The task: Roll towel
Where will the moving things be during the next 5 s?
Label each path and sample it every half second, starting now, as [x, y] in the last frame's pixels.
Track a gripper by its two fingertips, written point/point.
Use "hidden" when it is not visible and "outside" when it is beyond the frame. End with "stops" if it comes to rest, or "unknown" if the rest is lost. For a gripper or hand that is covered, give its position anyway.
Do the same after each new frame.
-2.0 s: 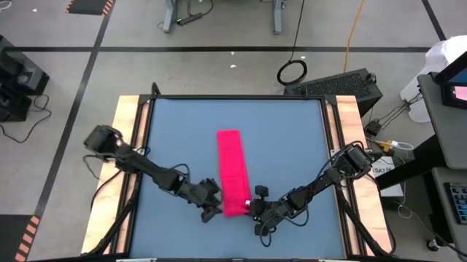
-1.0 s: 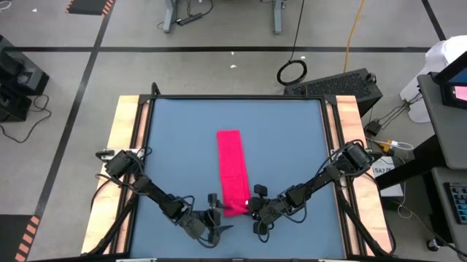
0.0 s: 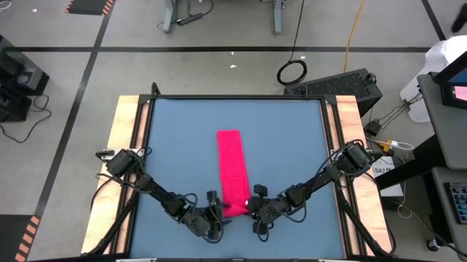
pink towel: [233, 173] [230, 176] [230, 179] [231, 180] [231, 180] [229, 180] stops
robot's left gripper: [231, 207]/[232, 221] [234, 211]/[234, 216] [233, 216]/[234, 217] [232, 220]/[233, 221] [232, 220]/[232, 221] [231, 221]/[231, 222] [230, 216]/[231, 227] [229, 215]/[229, 233] [229, 217]/[229, 235] [230, 214]/[232, 226] [226, 223]/[226, 223]
robot's right gripper: [247, 214]/[247, 212] [246, 215]/[247, 211] [252, 217]/[251, 206] [250, 225]/[247, 214] [245, 222]/[244, 211] [244, 218]/[244, 207] [244, 218]/[244, 214] [244, 222]/[244, 221] [242, 217]/[242, 216] stops

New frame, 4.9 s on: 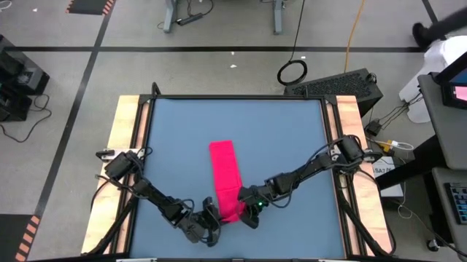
robot's left gripper: [227, 223]/[227, 223] [226, 224]/[226, 225] [226, 223]/[227, 224] [227, 223]/[227, 223] [226, 223]/[227, 224] [225, 223]/[226, 230] [222, 217]/[223, 234] [235, 223]/[234, 240] [232, 220]/[232, 237] [228, 215]/[229, 231] [228, 221]/[229, 235]
robot's right gripper: [241, 215]/[241, 214] [248, 222]/[246, 212] [247, 228]/[245, 219] [244, 223]/[243, 215] [243, 220]/[242, 216] stops

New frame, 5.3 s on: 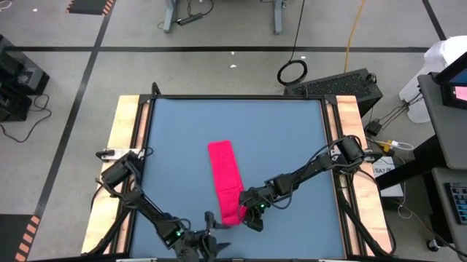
robot's left gripper: [231, 228]/[231, 244] [233, 223]/[233, 237] [233, 221]/[233, 234] [230, 216]/[232, 229] [229, 221]/[229, 222] [224, 224]/[225, 226] [223, 225]/[223, 226] [222, 225]/[223, 226] [217, 220]/[219, 234] [221, 223]/[222, 238] [222, 221]/[223, 229]
robot's right gripper: [244, 218]/[244, 217] [244, 218]/[244, 217] [244, 218]/[244, 218] [245, 220]/[245, 219] [252, 221]/[251, 213] [247, 228]/[244, 217] [241, 227]/[239, 217] [241, 224]/[240, 221] [243, 228]/[243, 227] [242, 223]/[242, 222] [241, 224]/[242, 223]

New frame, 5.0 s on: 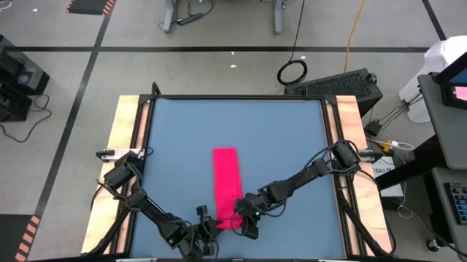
robot's left gripper: [222, 221]/[223, 228] [220, 224]/[220, 226] [219, 226]/[220, 228] [220, 226]/[220, 228] [220, 226]/[221, 230] [221, 224]/[222, 240] [224, 222]/[226, 234] [226, 218]/[226, 220] [227, 223]/[227, 224] [228, 225]/[228, 226] [229, 218]/[230, 221]
robot's right gripper: [241, 224]/[242, 222] [246, 226]/[244, 217] [241, 230]/[238, 220] [237, 227]/[235, 218] [237, 225]/[237, 222] [239, 222]/[239, 221] [239, 222]/[239, 222] [240, 224]/[240, 220] [244, 233]/[243, 222] [240, 232]/[240, 222] [240, 228]/[241, 218]

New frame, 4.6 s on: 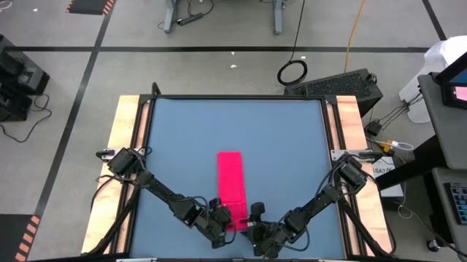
robot's left gripper: [228, 225]/[228, 227] [230, 216]/[231, 221] [224, 220]/[223, 232] [226, 212]/[225, 223] [225, 220]/[225, 221] [224, 220]/[224, 222] [224, 220]/[224, 221] [218, 218]/[218, 230] [222, 221]/[221, 234] [222, 217]/[221, 227] [222, 219]/[222, 220]

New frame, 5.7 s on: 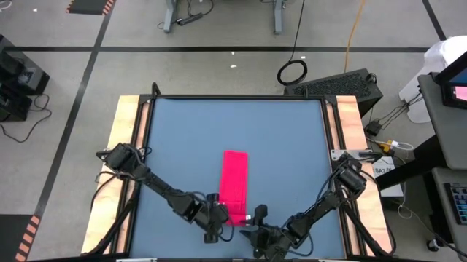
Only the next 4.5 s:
robot's left gripper: [223, 221]/[223, 222] [223, 220]/[223, 221] [223, 217]/[223, 222] [223, 215]/[223, 228] [222, 217]/[222, 226] [225, 217]/[225, 218] [227, 224]/[227, 226] [228, 224]/[228, 225] [228, 222]/[228, 224] [228, 208]/[228, 220]
robot's right gripper: [239, 228]/[240, 220] [237, 222]/[238, 215] [238, 218]/[239, 213] [238, 218]/[238, 216] [236, 219]/[237, 217] [238, 225]/[238, 221] [246, 233]/[247, 222] [245, 231]/[245, 222] [242, 224]/[242, 220] [243, 224]/[243, 222]

